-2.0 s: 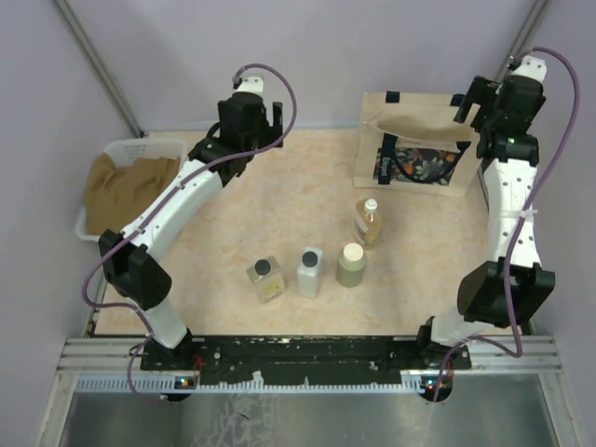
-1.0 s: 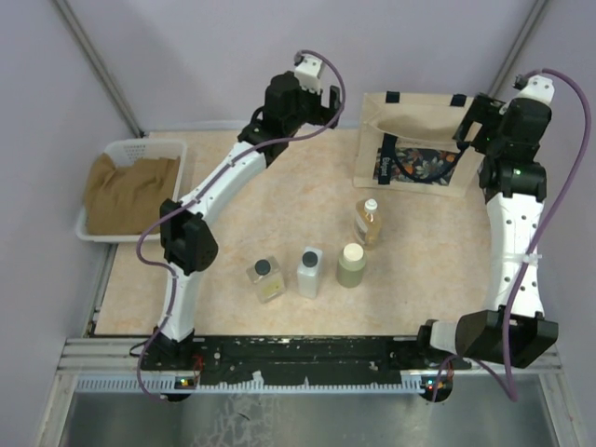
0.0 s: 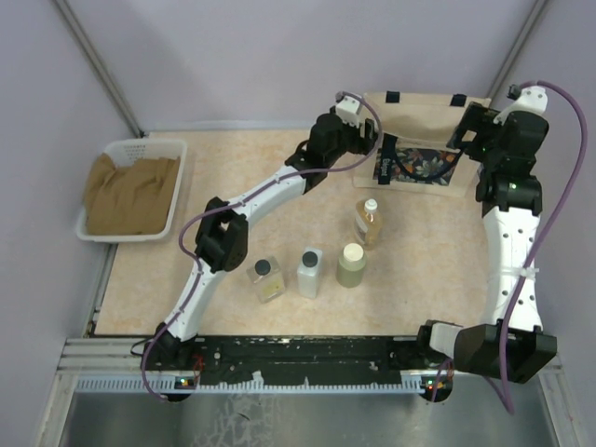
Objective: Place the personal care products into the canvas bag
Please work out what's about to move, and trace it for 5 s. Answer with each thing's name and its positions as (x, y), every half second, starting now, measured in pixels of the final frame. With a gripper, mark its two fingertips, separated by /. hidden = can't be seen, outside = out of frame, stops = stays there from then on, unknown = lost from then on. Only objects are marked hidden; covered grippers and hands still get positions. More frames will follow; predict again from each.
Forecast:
canvas bag with floral panel: (419, 144) (419, 144) (397, 149) (353, 160) (332, 170) (330, 170) (329, 171) (326, 173) (309, 178) (303, 182) (303, 182)
robot's left gripper: (357, 127)/(379, 135) (369, 128)/(369, 128) (348, 139)/(348, 139) (295, 150)/(295, 150) (256, 160)/(283, 168) (260, 122)/(295, 130) (269, 138)/(300, 145) (240, 115)/(277, 121) (222, 124)/(260, 128) (215, 129)/(252, 132) (220, 123)/(253, 130)
robot's right gripper: (458, 129)/(497, 140) (456, 131)/(494, 142) (455, 132)/(493, 143) (454, 132)/(492, 143) (431, 136)/(468, 145) (429, 137)/(466, 145) (426, 133)/(462, 142) (399, 157)/(427, 164) (355, 155)/(382, 155) (362, 155)/(391, 155) (393, 151)/(428, 151)

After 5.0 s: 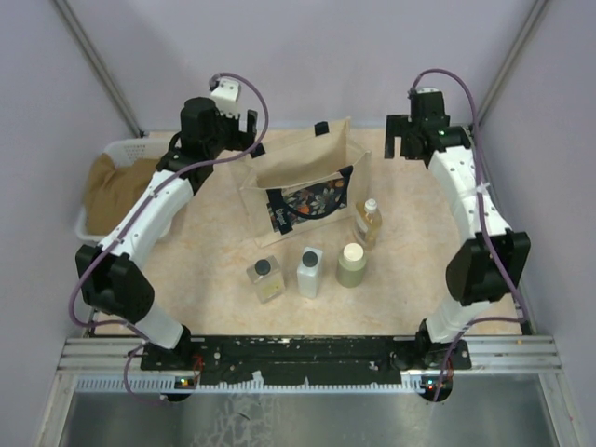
amber bottle with white cap: (368, 223) (368, 223) (368, 223) (367, 223) (366, 224) (366, 206) (355, 168) (317, 152) (307, 157) (317, 165) (323, 165)
robot's left gripper: (222, 123)/(254, 131) (244, 124)/(271, 138) (260, 139)/(282, 153) (270, 150)/(271, 150) stops
robot's right gripper: (392, 153)/(427, 153) (387, 185)/(424, 182) (384, 211)/(419, 208) (372, 208)/(407, 205) (352, 219)/(380, 213) (366, 223)/(383, 218) (357, 139)/(377, 134) (306, 120)/(321, 113) (296, 148)/(310, 139) (310, 156)/(324, 147) (323, 159)/(337, 151)

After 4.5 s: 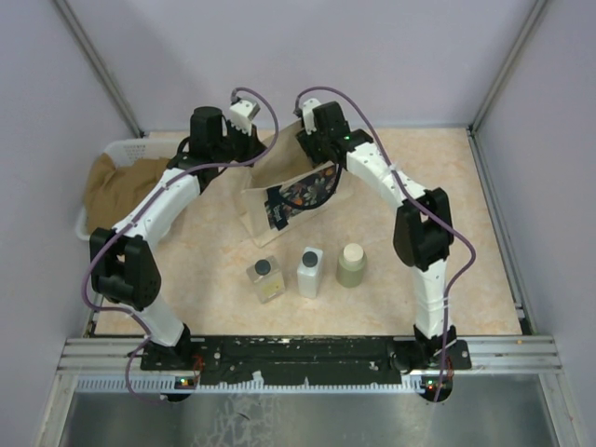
amber bottle with white cap: (318, 166) (323, 165) (328, 164) stops
green bottle with cream cap: (351, 265) (351, 265) (351, 265) (351, 265) (351, 265) (351, 265) (350, 265) (350, 264) (355, 258) (359, 237) hidden
robot's right gripper: (312, 157)/(326, 148) (323, 159)/(337, 151) (313, 146)/(340, 130) (324, 140)/(360, 124) (341, 227)/(374, 213) (341, 255)/(372, 244) (334, 268)/(363, 254) (339, 268)/(366, 255) (347, 264)/(369, 254) (349, 230)/(373, 221) (328, 132)/(356, 120)

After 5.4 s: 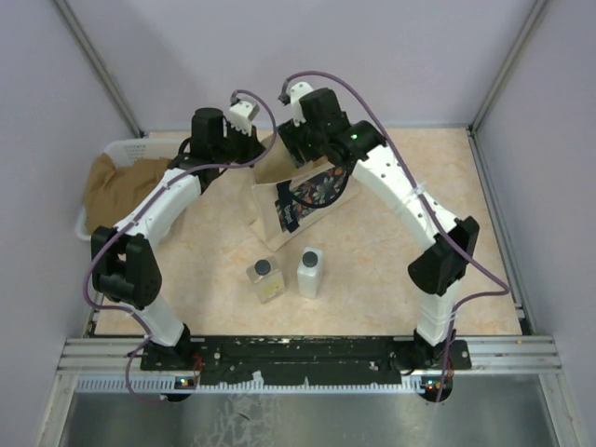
green bottle with cream cap: (305, 154) (309, 160) hidden hidden (310, 175) stops
white bottle with dark cap: (309, 273) (309, 273) (309, 273) (309, 273) (309, 273) (309, 273) (309, 273) (309, 273) (309, 273) (312, 275) (321, 266)
robot's right gripper: (294, 153)/(316, 139) (300, 160)/(321, 148) (302, 172)/(321, 161) (306, 167)/(325, 156) (302, 159)/(329, 144) (315, 141)/(349, 125) (301, 219)/(333, 202) (299, 240)/(333, 236) (292, 256)/(327, 254) (300, 266)/(323, 263) (315, 263)/(331, 259)

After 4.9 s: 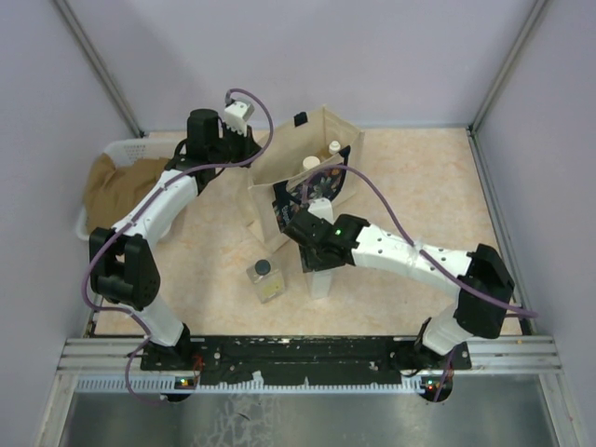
white bottle with dark cap: (319, 274) (337, 204) (340, 159) hidden (295, 164) hidden hidden (303, 177) (300, 180) stops
robot's right gripper: (311, 263)/(328, 260) (329, 207)/(347, 204) (321, 128)/(340, 122) (288, 141)/(304, 133) (286, 162)/(301, 155) (291, 171)/(304, 165) (296, 168)/(309, 162) (297, 158)/(326, 145) (309, 138)/(343, 126) (299, 171)/(335, 153) (275, 248)/(304, 223)

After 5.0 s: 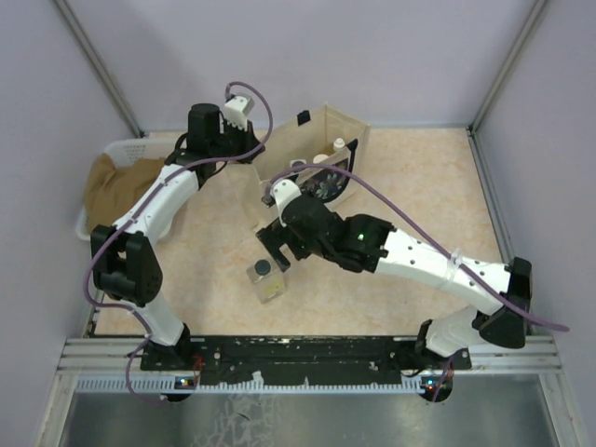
clear square bottle with dark cap: (266, 280) (266, 280) (266, 280) (266, 280) (266, 280) (274, 271) (304, 227) (325, 163) (296, 158) (286, 171) (286, 175)
robot's right gripper: (273, 251)/(302, 225) (256, 278)/(280, 248) (267, 287)/(278, 252) (262, 286)/(266, 250) (263, 287)/(264, 264) (268, 282)/(271, 266) (299, 225)/(312, 212) (322, 137)/(340, 130) (282, 154)/(296, 145) (277, 168)/(290, 160) (280, 175)/(293, 168)

